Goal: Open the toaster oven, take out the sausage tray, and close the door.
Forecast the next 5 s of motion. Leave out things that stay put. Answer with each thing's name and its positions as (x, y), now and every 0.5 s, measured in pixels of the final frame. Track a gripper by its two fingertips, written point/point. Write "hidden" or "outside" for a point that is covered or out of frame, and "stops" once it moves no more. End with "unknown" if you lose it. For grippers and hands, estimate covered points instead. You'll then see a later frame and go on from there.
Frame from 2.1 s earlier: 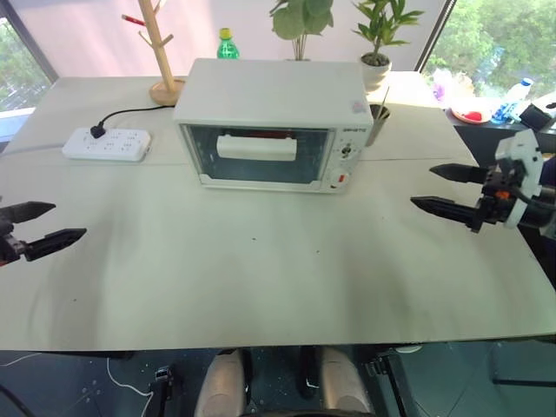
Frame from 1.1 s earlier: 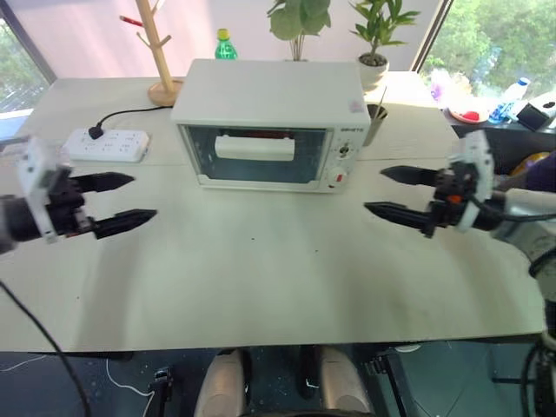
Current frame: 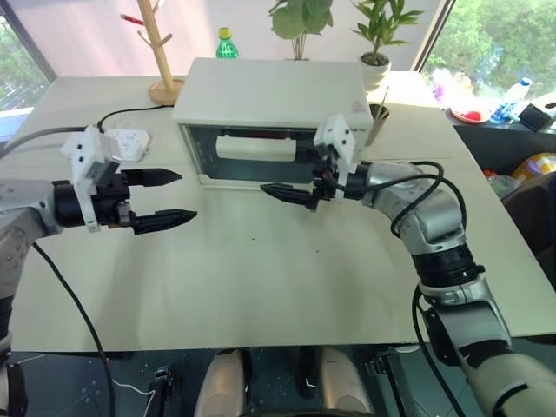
glass toaster oven door with white handle: (258, 156) (255, 169) (258, 182) (258, 182) (257, 193) (256, 214) (255, 221) stops
left gripper: (182, 176)/(198, 213) (181, 131)/(201, 164) (195, 146)/(196, 149) (211, 158)/(214, 164) (207, 177)/(210, 183) (206, 207)/(208, 214) (209, 205)/(214, 215) (181, 177)/(199, 198) (177, 171)/(198, 189) (178, 168)/(200, 187) (179, 164)/(201, 184)
right gripper: (276, 152)/(259, 187) (274, 174)/(256, 209) (278, 193)/(261, 227) (286, 196)/(268, 228) (325, 208)/(308, 240) (366, 206)/(350, 240) (355, 178)/(334, 212) (290, 159)/(272, 194) (246, 153)/(238, 182) (246, 146)/(241, 168) (246, 145)/(243, 156)

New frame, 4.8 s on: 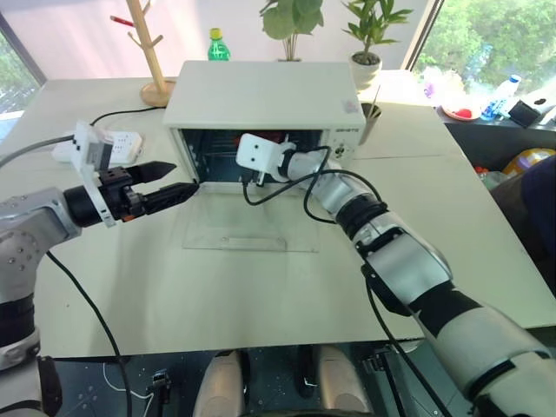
ridged metal baking tray: (260, 135) (255, 131) (254, 132) (254, 137) (262, 154) (269, 171) (275, 192) (275, 208) (275, 220) (275, 227) (276, 228)
red sausage: (266, 135) (261, 131) (260, 132) (261, 136) (270, 154) (280, 172) (287, 192) (290, 204) (291, 215) (291, 221) (293, 222)
red sausage: (264, 142) (261, 137) (259, 138) (260, 144) (268, 163) (277, 182) (284, 203) (290, 217) (292, 228) (293, 234) (293, 233)
left gripper: (177, 165)/(199, 185) (182, 162)/(204, 182) (185, 150)/(205, 171) (191, 145)/(209, 166) (192, 148)/(209, 169) (193, 151)/(209, 171) (192, 170)/(205, 187) (207, 217)/(206, 225) (233, 225)/(226, 233) (257, 225)/(250, 234) (257, 226)/(254, 232)
right gripper: (245, 145)/(242, 160) (247, 146)/(245, 151) (245, 149)/(244, 153) (247, 156)/(247, 160) (257, 174)/(259, 180) (268, 192)/(271, 199) (277, 212)/(282, 221) (284, 226)/(289, 234) (286, 237)/(291, 244) (288, 243)/(293, 251) (291, 234)/(296, 256)

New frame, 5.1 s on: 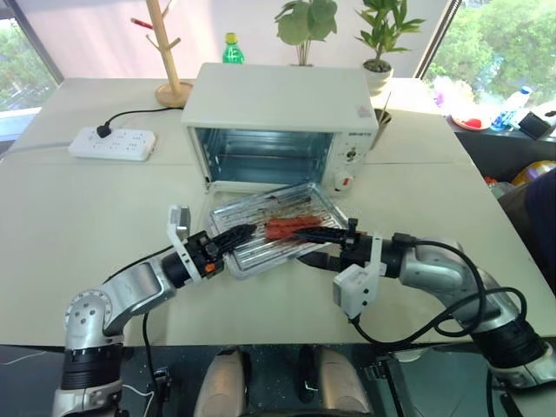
glass toaster oven door with white handle: (255, 221) (255, 221) (255, 221) (255, 221) (255, 221) (255, 221) (255, 221) (258, 175) (260, 157) stops
ridged metal baking tray: (276, 228) (271, 227) (257, 227) (243, 227) (203, 236) (132, 255) (79, 265) (83, 253) (110, 250) (198, 241) (256, 239)
red sausage: (294, 222) (288, 222) (277, 223) (265, 224) (233, 229) (170, 238) (121, 250) (124, 242) (149, 241) (225, 243) (272, 252)
red sausage: (294, 233) (289, 232) (280, 232) (271, 232) (241, 238) (182, 242) (133, 253) (136, 243) (161, 245) (236, 249) (290, 257)
left gripper: (257, 226)/(254, 232) (254, 228)/(250, 234) (239, 231)/(236, 237) (224, 235)/(222, 240) (189, 248)/(189, 255) (123, 277)/(124, 284) (67, 289)/(69, 296) (69, 276)/(70, 283) (95, 265)/(95, 272) (175, 244)/(173, 251) (228, 234)/(223, 241)
right gripper: (292, 232)/(296, 258) (307, 228)/(308, 252) (325, 222)/(324, 247) (344, 216)/(340, 241) (365, 208)/(357, 232) (353, 206)/(340, 242) (332, 208)/(321, 242) (319, 188)/(304, 221) (321, 190)/(306, 226) (356, 218)/(342, 257) (389, 231)/(365, 267)

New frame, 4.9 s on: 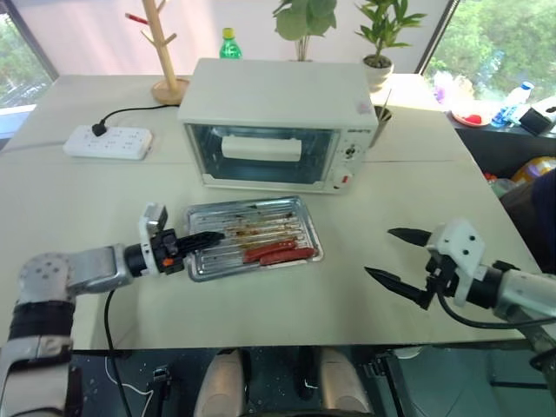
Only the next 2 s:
ridged metal baking tray: (254, 238) (266, 245) (269, 253) stops
red sausage: (270, 250) (281, 257) (284, 266) stops
red sausage: (288, 255) (299, 265) (301, 273) stops
left gripper: (225, 235)/(221, 241) (240, 231)/(232, 245) (241, 233)/(228, 248) (184, 208)/(188, 234) (150, 193)/(164, 226)
right gripper: (387, 230)/(364, 268) (396, 232)/(369, 267) (399, 231)/(369, 264) (392, 219)/(380, 257) (387, 211)/(386, 252)

